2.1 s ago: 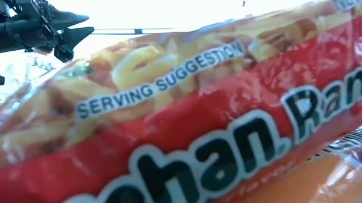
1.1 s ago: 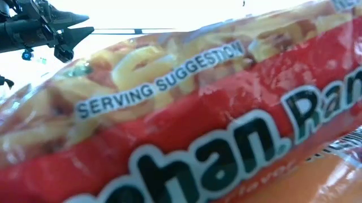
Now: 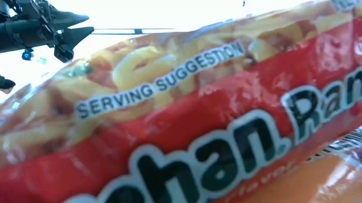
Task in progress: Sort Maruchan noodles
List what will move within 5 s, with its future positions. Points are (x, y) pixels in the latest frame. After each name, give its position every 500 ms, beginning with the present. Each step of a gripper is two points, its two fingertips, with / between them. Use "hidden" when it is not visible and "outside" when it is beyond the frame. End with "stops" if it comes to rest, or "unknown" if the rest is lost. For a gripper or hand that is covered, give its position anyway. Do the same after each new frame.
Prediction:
robot's left gripper: (94, 29)/(90, 19) (94, 29)/(90, 19) (94, 29)/(90, 19) (94, 29)/(90, 19) (94, 28)/(89, 18) (94, 29)/(89, 19) (94, 29)/(89, 18) (94, 30)/(90, 20) (97, 52)/(95, 43) (90, 90)/(90, 85) (88, 101)/(88, 97)

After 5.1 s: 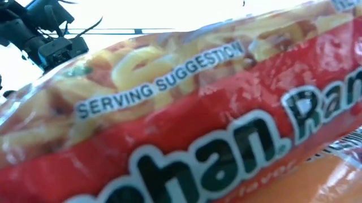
robot's left gripper: (90, 99)/(91, 94) (109, 105)/(108, 99) (129, 112)/(131, 105) (145, 122)/(150, 114) (143, 127)/(146, 121) (145, 125)/(147, 119) (147, 122)/(148, 114) stops
robot's right gripper: (301, 7)/(291, 27) (301, 7)/(291, 27) (301, 7)/(291, 27) (301, 7)/(291, 27) (301, 7)/(291, 27) (299, 10)/(290, 29) (296, 14)/(289, 32) (295, 10)/(288, 30) outside/(277, 14) (247, 17)/(250, 37) (218, 38)/(227, 58)

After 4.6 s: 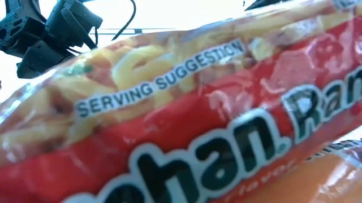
robot's left gripper: (147, 122)/(149, 114) (147, 121)/(149, 113) (133, 122)/(133, 113) (120, 121)/(116, 108) (122, 129)/(118, 118) (127, 137)/(125, 128) (134, 129)/(131, 120) (131, 101)/(127, 85) (124, 70)/(116, 50) (130, 71)/(124, 55) (135, 72)/(139, 64)
robot's right gripper: (240, 19)/(245, 39) (212, 44)/(222, 65) (190, 71)/(205, 94) (185, 93)/(203, 113) (186, 109)/(204, 126) (173, 108)/(191, 124) (172, 108)/(185, 120) (174, 108)/(182, 116) (179, 75)/(185, 83) (195, 56)/(199, 59) (192, 48)/(195, 51)

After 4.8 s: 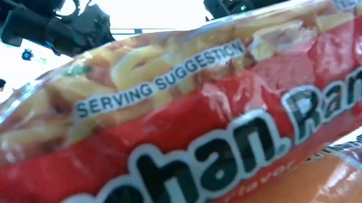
yellow ramen packet: hidden hidden (180, 56) (175, 51) (170, 44) (166, 37) (165, 34) (164, 36) (162, 39) (162, 41) hidden
robot's left gripper: (135, 73)/(138, 63) (126, 59)/(116, 36) outside (110, 17)/outside (133, 57)/(125, 39) (146, 57)/(141, 40) (159, 40)/(156, 22) (163, 34)/(160, 19) (163, 32)/(162, 25) (153, 60)/(155, 56) (114, 81)/(116, 80)
robot's right gripper: (192, 50)/(195, 53) (190, 50)/(193, 53) (190, 47)/(192, 51) (192, 49)/(195, 53) (185, 38)/(188, 44) (182, 30)/(184, 36) (179, 23)/(181, 30) (178, 22)/(180, 29) (182, 15)/(185, 28) (213, 22)/(218, 36) (217, 43)/(223, 54)

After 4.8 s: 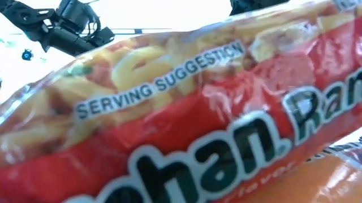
robot's left gripper: (130, 76)/(131, 74) (100, 86)/(104, 86) (99, 105)/(101, 106) (97, 106)/(102, 109) (97, 101)/(104, 104) (113, 90)/(120, 88) (143, 77)/(143, 67) (138, 89)/(140, 78) (136, 109)/(139, 100) (151, 123)/(155, 111) (165, 123)/(171, 110)
robot's right gripper: (220, 38)/(226, 50) (215, 45)/(222, 56) (217, 38)/(224, 50) (217, 37)/(224, 50) (217, 37)/(223, 50) (217, 37)/(224, 50) (214, 42)/(221, 59) (217, 87)/(228, 100) (235, 124)/(248, 132) (245, 138)/(255, 141) (241, 143)/(250, 144)

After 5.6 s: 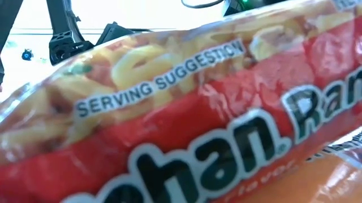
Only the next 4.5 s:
robot's left gripper: (180, 124)/(186, 108) (178, 125)/(182, 115) (179, 117)/(179, 117) (177, 95)/(177, 95) (173, 76)/(173, 76) (166, 77)/(166, 77) (166, 86)/(166, 86) (164, 83)/(164, 83) (158, 96)/(156, 88) (149, 115)/(146, 102)
robot's right gripper: (225, 136)/(233, 138) (211, 127)/(219, 129) (223, 119)/(230, 129) (231, 69)/(235, 91) (231, 77)/(234, 97) (217, 85)/(223, 100) (203, 111)/(211, 120) (197, 135)/(206, 140) (187, 137)/(197, 141) (179, 129)/(189, 133)

